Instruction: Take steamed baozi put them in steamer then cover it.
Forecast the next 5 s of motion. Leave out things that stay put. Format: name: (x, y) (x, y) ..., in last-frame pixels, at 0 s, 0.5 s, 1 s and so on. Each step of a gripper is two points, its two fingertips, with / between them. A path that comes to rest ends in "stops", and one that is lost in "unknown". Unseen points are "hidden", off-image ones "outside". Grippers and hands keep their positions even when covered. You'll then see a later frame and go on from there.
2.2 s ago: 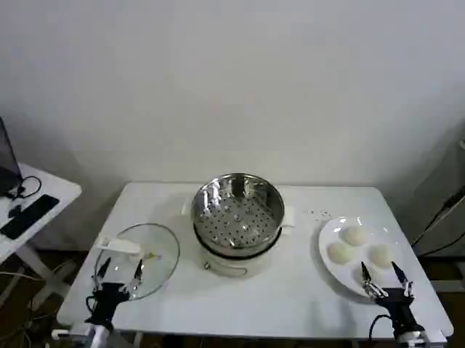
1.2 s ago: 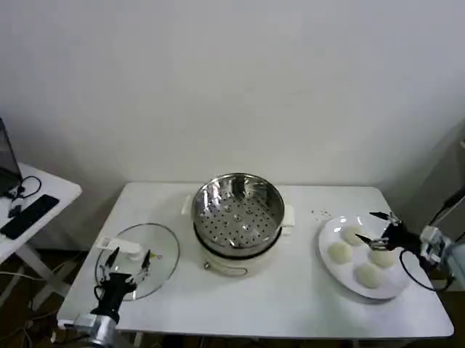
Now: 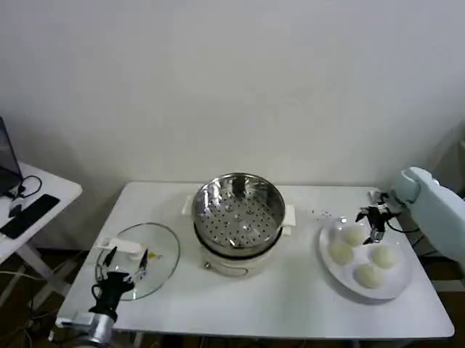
white baozi: (354, 235) (354, 235) (353, 235) (353, 231) (343, 205) (314, 177) (270, 174) (244, 184) (242, 190) (240, 196) (239, 197)
right gripper: (363, 244)/(355, 221) (360, 246)/(352, 224) (357, 245)/(351, 225) (356, 240)/(350, 221) (347, 214)/(337, 196) (321, 185)/(305, 170) (278, 179)/(258, 169) (253, 187)/(231, 179) (252, 193)/(229, 184) (250, 198)/(228, 190) (276, 207)/(256, 194)

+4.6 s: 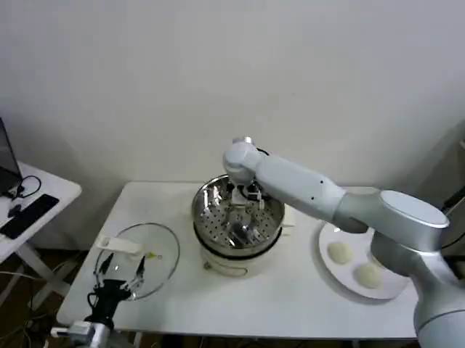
white baozi: (339, 253) (339, 253) (339, 253) (339, 253) (339, 253) (339, 252) (338, 251) (337, 250) (331, 216) (289, 190) (249, 184)
right gripper: (250, 199)/(227, 191) (282, 210)/(263, 195) (315, 220)/(299, 200) (347, 230)/(334, 204) (354, 252)/(343, 227) (353, 260)/(343, 236) (347, 261)/(339, 237) (341, 261)/(335, 239) (333, 227)/(330, 206) (291, 201)/(289, 180) (250, 195)/(248, 173)

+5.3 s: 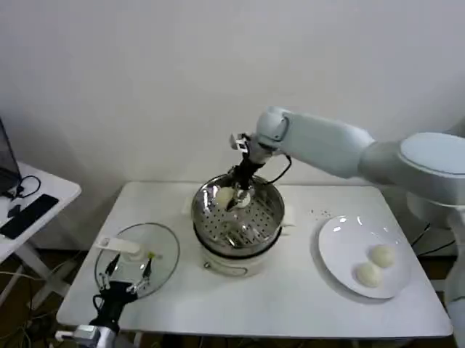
white baozi: (226, 197) (219, 212) (217, 216) stops
right gripper: (227, 210)/(225, 186) (221, 224)/(219, 202) (219, 228)/(217, 204) (234, 218)/(227, 195) (248, 208)/(238, 186) (306, 237)/(293, 213) (363, 267)/(349, 240) (377, 279)/(363, 253) (378, 284)/(365, 258) (375, 284)/(363, 259) (371, 283)/(361, 260)

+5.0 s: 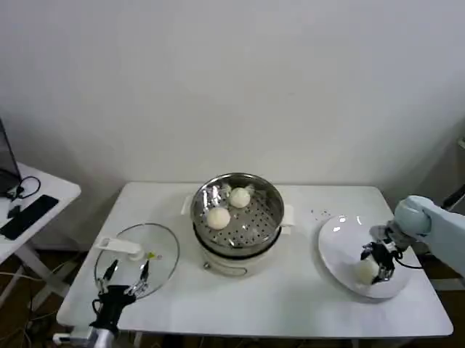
white baozi: (367, 271) (341, 220) (301, 199) (262, 193) (246, 219) (244, 233) (246, 236) (247, 236) (248, 233) stops
left gripper: (117, 259)/(148, 260) (119, 256)/(150, 258) (116, 259)/(147, 261) (113, 262)/(144, 264) (114, 265)/(145, 266) (114, 267)/(144, 268) (114, 268)/(144, 269) (115, 268)/(145, 269) (115, 268)/(146, 269) (114, 262)/(144, 262) (115, 254)/(146, 255)
right gripper: (371, 283)/(361, 260) (346, 233)/(333, 211) (308, 207)/(290, 191) (271, 196)/(247, 188) (255, 222)/(231, 216) (254, 237)/(230, 229) (255, 240)/(231, 233) (257, 240)/(231, 233) (261, 235)/(233, 229) (282, 217)/(255, 205) (325, 213)/(304, 193)

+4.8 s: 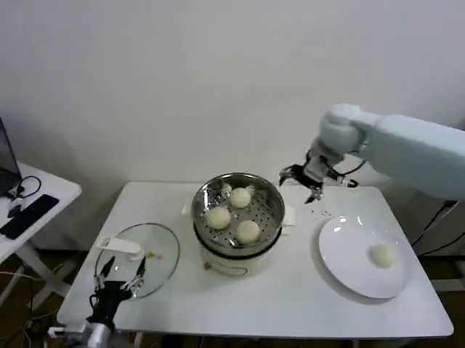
white baozi: (382, 256) (382, 256) (382, 256) (382, 256) (382, 256) (381, 252) (356, 213) (305, 177) (264, 184) (260, 202) (261, 210)
left gripper: (114, 255)/(145, 256) (116, 252)/(147, 254) (115, 254)/(146, 255) (115, 257)/(146, 258) (115, 257)/(146, 258) (116, 258)/(146, 259) (120, 255)/(150, 256) (126, 245)/(158, 247) (125, 243)/(156, 245) (123, 245)/(154, 248) (122, 247)/(153, 249)
right gripper: (305, 203)/(280, 186) (355, 228)/(341, 204) (386, 256)/(375, 231) (389, 267)/(378, 242) (387, 268)/(377, 244) (385, 262)/(379, 243) (357, 223)/(355, 204) (307, 187)/(307, 167) (267, 195)/(265, 173) (263, 214)/(260, 191) (265, 221)/(261, 199)

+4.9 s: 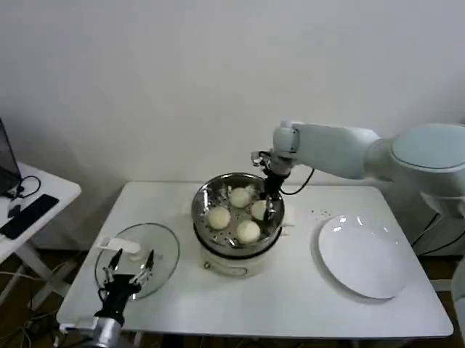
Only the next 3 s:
right gripper: (264, 221)/(261, 199) (266, 223)/(260, 199) (265, 219)/(258, 196) (264, 202)/(254, 179) (267, 190)/(261, 166) (279, 191)/(285, 167) (294, 194)/(308, 170)

